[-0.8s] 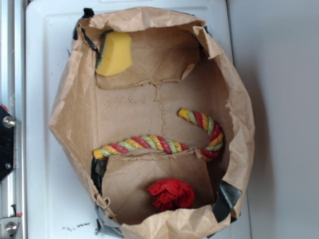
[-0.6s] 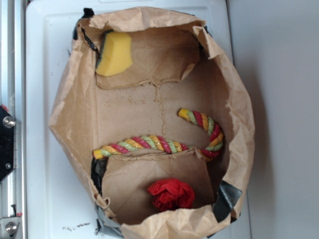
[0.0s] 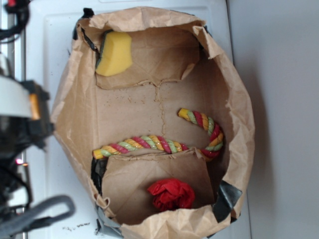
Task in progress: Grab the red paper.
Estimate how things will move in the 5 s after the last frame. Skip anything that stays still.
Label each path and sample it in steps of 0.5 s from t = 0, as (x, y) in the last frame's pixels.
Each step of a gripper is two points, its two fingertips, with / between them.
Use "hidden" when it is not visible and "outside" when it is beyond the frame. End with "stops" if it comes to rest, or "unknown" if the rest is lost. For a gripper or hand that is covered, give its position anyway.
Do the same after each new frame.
robot's right gripper: (27, 86)/(36, 164) (116, 78)/(125, 144) (161, 83)/(163, 139) (184, 112)/(179, 164) (185, 114)/(180, 166) (190, 124)/(179, 170) (197, 144)/(182, 191) (209, 163)/(193, 210) (203, 184)/(180, 230) (195, 198)/outside (198, 193)/(176, 232)

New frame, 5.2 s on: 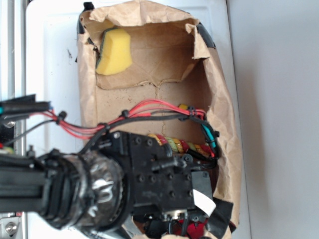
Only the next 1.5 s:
robot's right gripper: (197, 190)/(178, 228) (181, 164)/(168, 207) (156, 122)/(155, 172) (136, 69)/(149, 124)

